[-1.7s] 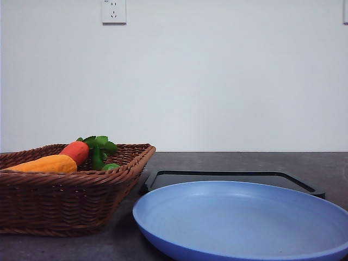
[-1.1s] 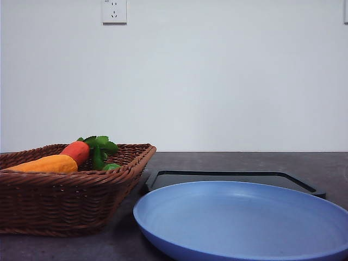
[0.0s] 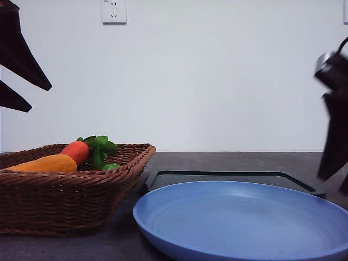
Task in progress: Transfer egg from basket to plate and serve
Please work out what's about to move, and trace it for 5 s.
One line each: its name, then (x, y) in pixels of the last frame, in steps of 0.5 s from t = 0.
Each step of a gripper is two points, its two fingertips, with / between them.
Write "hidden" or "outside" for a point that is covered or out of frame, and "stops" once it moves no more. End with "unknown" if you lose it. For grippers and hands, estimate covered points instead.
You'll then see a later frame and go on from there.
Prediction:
blue plate: (244, 222) (254, 201) (264, 180) (272, 141) (273, 139) (274, 138) (274, 136) (274, 136) (273, 145) (267, 154) (259, 154)
brown egg: hidden hidden hidden hidden hidden hidden hidden hidden (98, 123) (180, 92) (246, 126)
robot's left gripper: (34, 105)/(48, 89) (34, 105)/(48, 89) (36, 105)/(54, 83) (74, 136)/(86, 127) (68, 189)/(76, 189) (74, 187)/(82, 187) (66, 205)/(72, 208) (62, 206)/(65, 208) (112, 139)/(118, 139) (194, 72)/(204, 65) (270, 126)/(286, 120)
robot's right gripper: (325, 175)/(342, 186) (304, 224)/(304, 224) (320, 183)/(320, 183) (337, 125)/(337, 125) (339, 123)/(339, 123) (338, 123)/(338, 123) (338, 123)/(338, 123) (338, 123)/(338, 123) (338, 122)/(338, 122) (323, 147)/(323, 147) (318, 149)/(318, 149)

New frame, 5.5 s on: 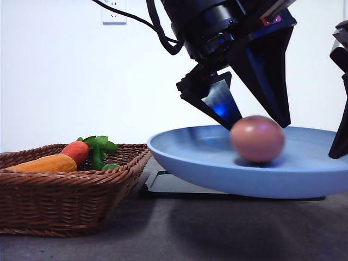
blue plate: (263, 162) (258, 162) (232, 156) (216, 162) (216, 172) stops
brown egg: (257, 139) (252, 152) (218, 154) (193, 161) (182, 168) stops
robot's left gripper: (266, 136)/(298, 125) (246, 94)/(274, 79) outside outside outside outside outside (16, 32)/(16, 32) (11, 39)/(11, 39) outside outside
robot's right gripper: (328, 156)/(328, 156) (336, 164)/(336, 164) (284, 154)/(284, 154) (254, 170)/(254, 170) (256, 171)/(267, 178) (285, 113)/(285, 113) (302, 41)/(302, 41) (334, 29)/(334, 29) (336, 12)/(336, 12) stops

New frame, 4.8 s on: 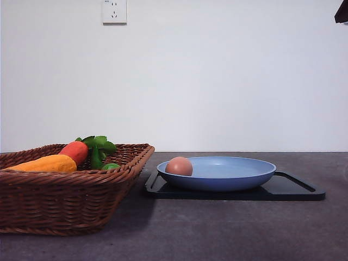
robot's right gripper: (336, 10)/(336, 10) (336, 10)/(336, 10) (336, 10)/(336, 10) (338, 10)/(338, 10) outside outside stops

